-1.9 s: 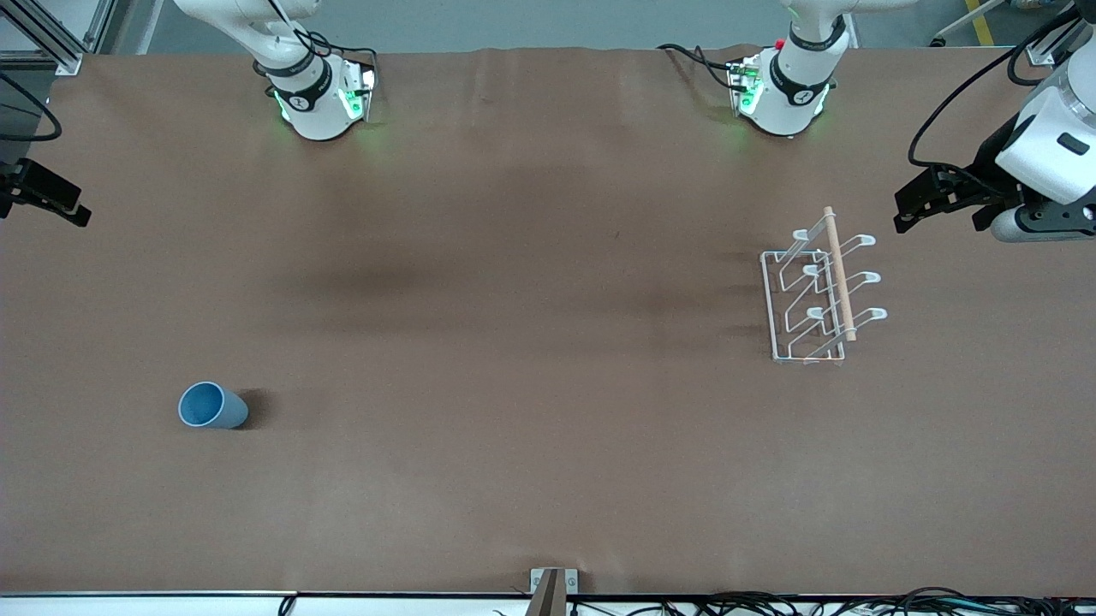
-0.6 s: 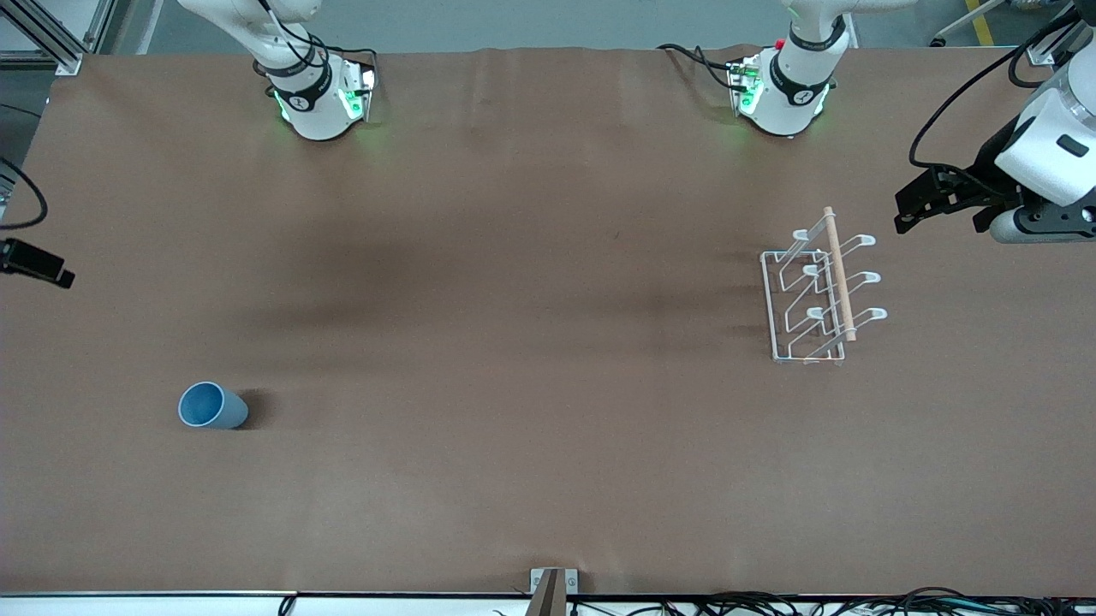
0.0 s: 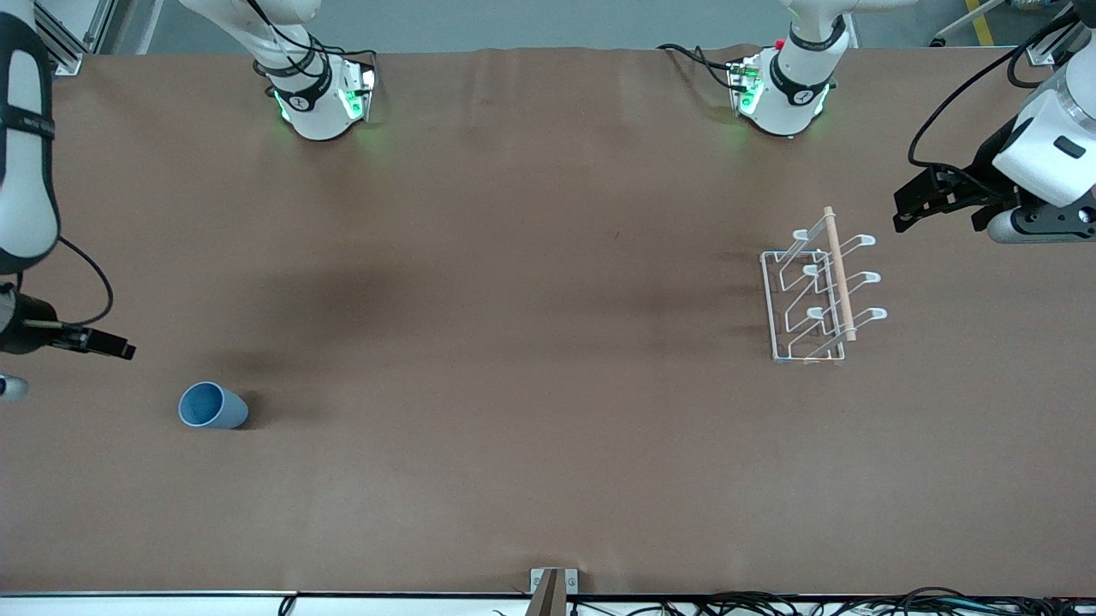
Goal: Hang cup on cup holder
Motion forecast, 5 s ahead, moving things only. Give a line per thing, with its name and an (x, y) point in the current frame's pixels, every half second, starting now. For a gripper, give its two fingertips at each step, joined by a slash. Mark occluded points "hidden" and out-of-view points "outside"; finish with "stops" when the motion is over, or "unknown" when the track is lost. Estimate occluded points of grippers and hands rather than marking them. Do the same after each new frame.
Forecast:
blue cup: (212, 406) (212, 406) (212, 406) (212, 406) (235, 387) (262, 366) (289, 345) (384, 298) (452, 268) (488, 253) (503, 252)
robot's left gripper: (900, 226)/(971, 225) (901, 226)/(973, 224) (901, 224)/(972, 222) (900, 224)/(972, 222) (900, 224)/(972, 222) (900, 224)/(972, 222) (895, 223)/(967, 223) (810, 195)/(881, 210) (606, 139)/(667, 180) (515, 140)/(559, 192) (488, 193)/(516, 247)
robot's right gripper: (77, 344)/(128, 352) (120, 382)/(163, 389) (158, 400)/(197, 408) (168, 400)/(201, 407) (188, 400)/(196, 401) (192, 397)/(195, 397) (264, 344)/(266, 344) (378, 296)/(380, 296) (442, 266)/(443, 265) (464, 262)/(465, 262) (483, 255)/(484, 254)

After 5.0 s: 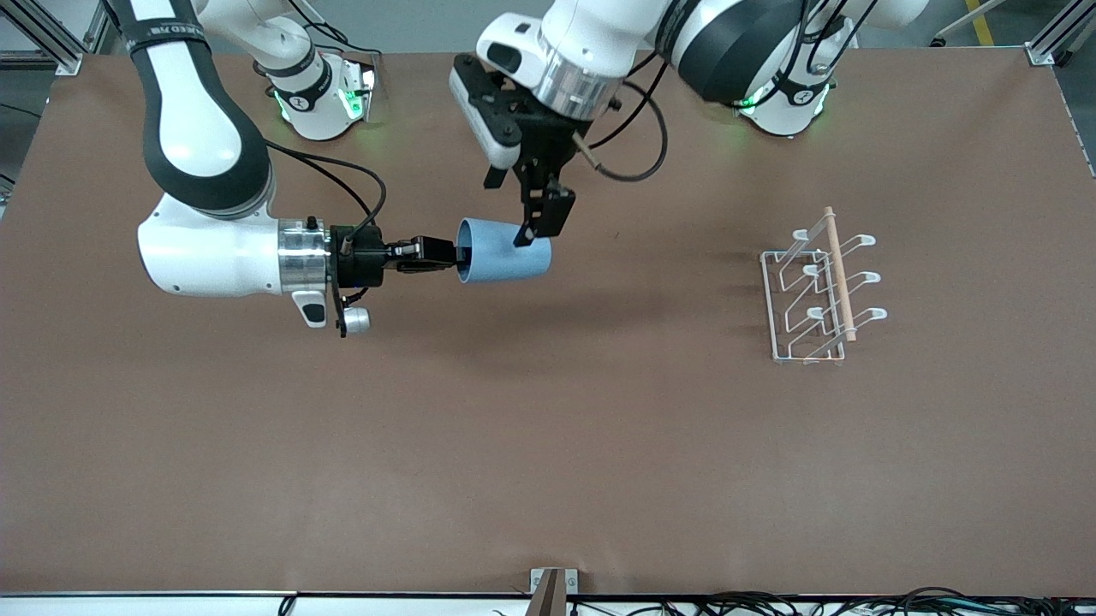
blue cup: (504, 252) (503, 253) (502, 254) (505, 253) (539, 248) (633, 263) (753, 289) (837, 307) (841, 304) (836, 303) (833, 308)
robot's left gripper: (490, 189)/(519, 243) (487, 225)/(510, 279) (491, 240)/(509, 292) (493, 244)/(507, 287) (529, 232)/(546, 276) (623, 250)/(643, 292) (763, 273)/(780, 316) (842, 293)/(852, 338) stops
robot's right gripper: (482, 255)/(483, 254) (483, 255)/(484, 255) (482, 255)/(483, 255) (482, 255)/(483, 255) (477, 256)/(482, 254) (381, 289)/(411, 275) (226, 299)/(267, 291) (79, 296)/(147, 294) (19, 249)/(88, 255) (32, 217)/(99, 226) (24, 204)/(92, 213)

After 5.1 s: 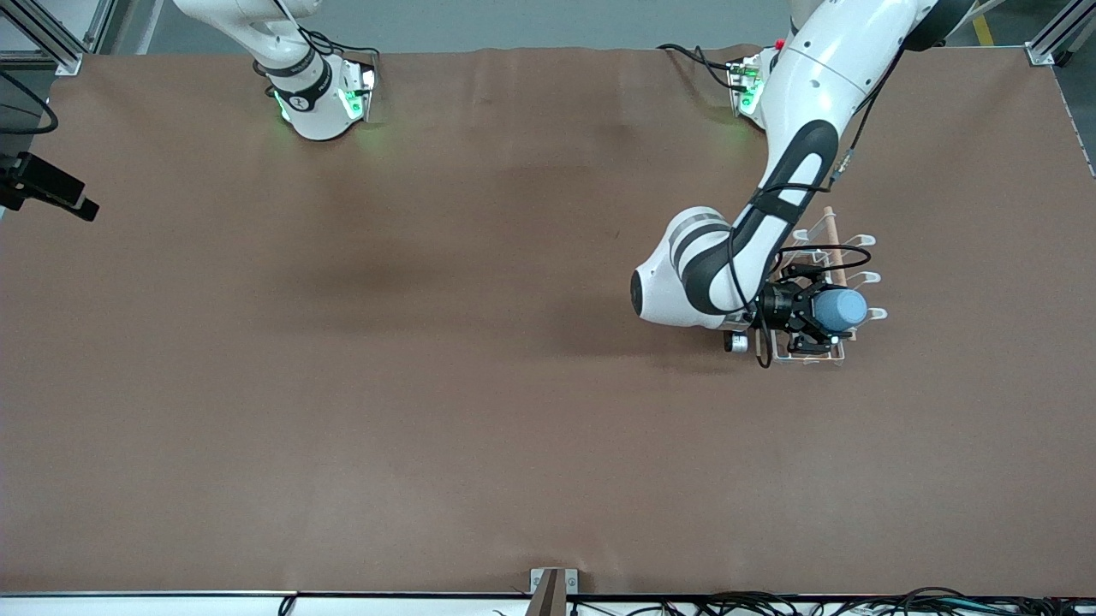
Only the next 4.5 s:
blue cup: (832, 310) (809, 322) (804, 325) stops
robot's left gripper: (846, 292)/(851, 333) (837, 289)/(844, 340) (835, 286)/(856, 336) (813, 289)/(876, 319) (829, 280)/(905, 299) (877, 254)/(960, 268) (905, 202)/(982, 209) (895, 212)/(969, 214) (895, 216)/(968, 218) (898, 208)/(970, 211)

